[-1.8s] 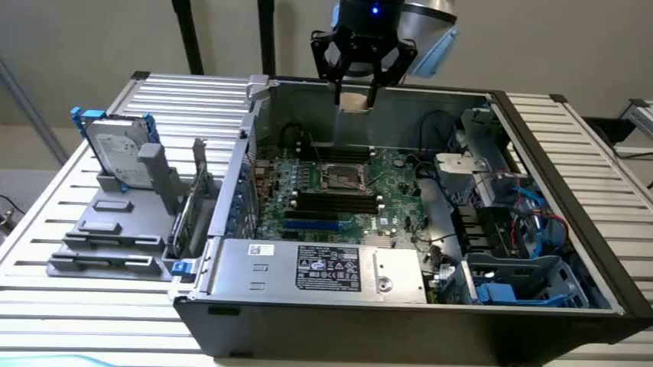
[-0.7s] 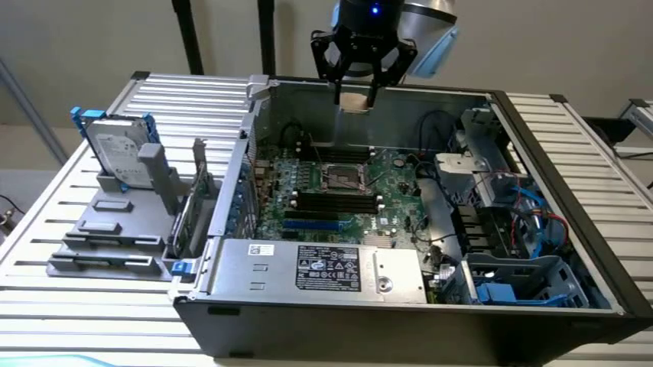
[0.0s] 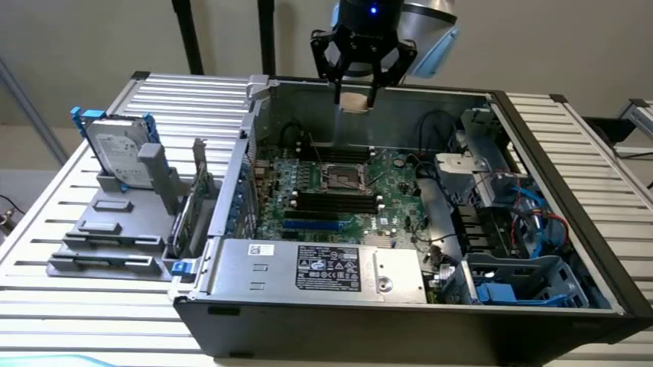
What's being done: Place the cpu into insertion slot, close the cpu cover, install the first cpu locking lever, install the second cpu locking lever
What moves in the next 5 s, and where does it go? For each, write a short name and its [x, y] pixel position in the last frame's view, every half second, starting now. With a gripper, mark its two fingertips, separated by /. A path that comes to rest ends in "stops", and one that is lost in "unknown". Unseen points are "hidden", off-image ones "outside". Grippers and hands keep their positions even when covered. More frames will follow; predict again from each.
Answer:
gripper: [367, 105]/[338, 101] [368, 106]/[339, 100] [369, 106]/[340, 100] [370, 107]/[341, 99] [370, 108]/[343, 99] [371, 109]/[344, 99] [371, 109]/[345, 98] [371, 110]/[347, 98] stops

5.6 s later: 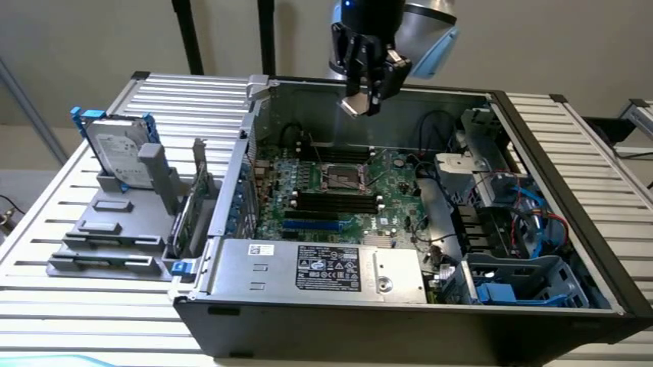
gripper: [371, 113]/[353, 98] [371, 114]/[355, 98] [370, 115]/[356, 98] [369, 115]/[357, 99] [367, 116]/[357, 99] [365, 116]/[357, 99] [363, 117]/[357, 100] [361, 118]/[357, 101] stops

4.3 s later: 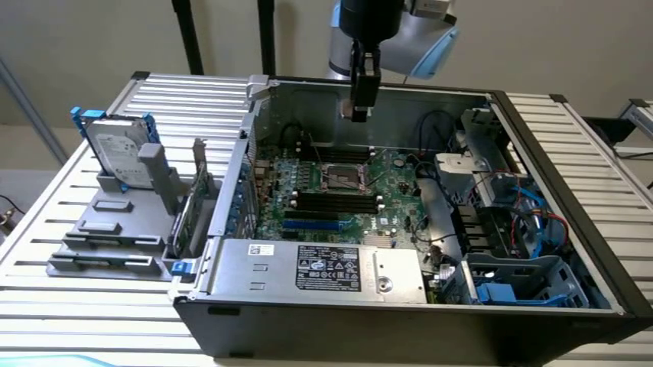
silver cpu chip: [354, 109] [354, 111] [353, 114] [353, 116] [353, 120] [352, 124] [351, 129] [351, 133] [350, 137] [349, 142] [349, 147]
gripper: [358, 120]/[356, 103] [357, 120]/[356, 103] [358, 123]/[356, 106] [357, 127]/[355, 111] [356, 132]/[354, 115] [355, 137]/[354, 120] [354, 141]/[353, 124] [353, 146]/[352, 128] [353, 150]/[351, 133] [352, 154]/[350, 137] [351, 158]/[349, 141]

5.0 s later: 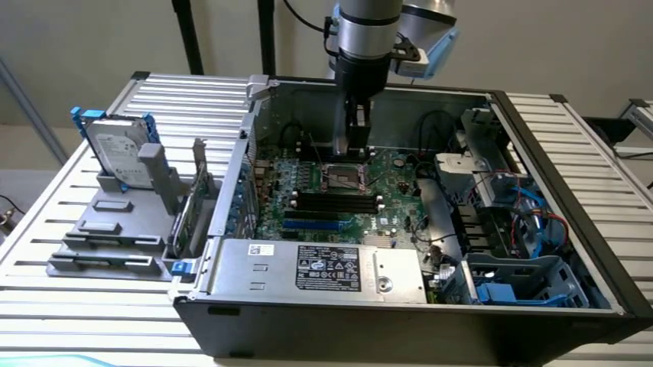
silver cpu chip: [349, 147] [348, 151] [348, 155] [348, 158] [347, 161] [347, 163] [347, 165] [347, 167] stops
gripper: [351, 158]/[349, 141] [350, 164]/[349, 146] [350, 168]/[348, 151] [350, 171]/[348, 153] [349, 174]/[347, 156] [349, 176]/[347, 159] [348, 179]/[346, 162] [348, 182]/[346, 164] stops

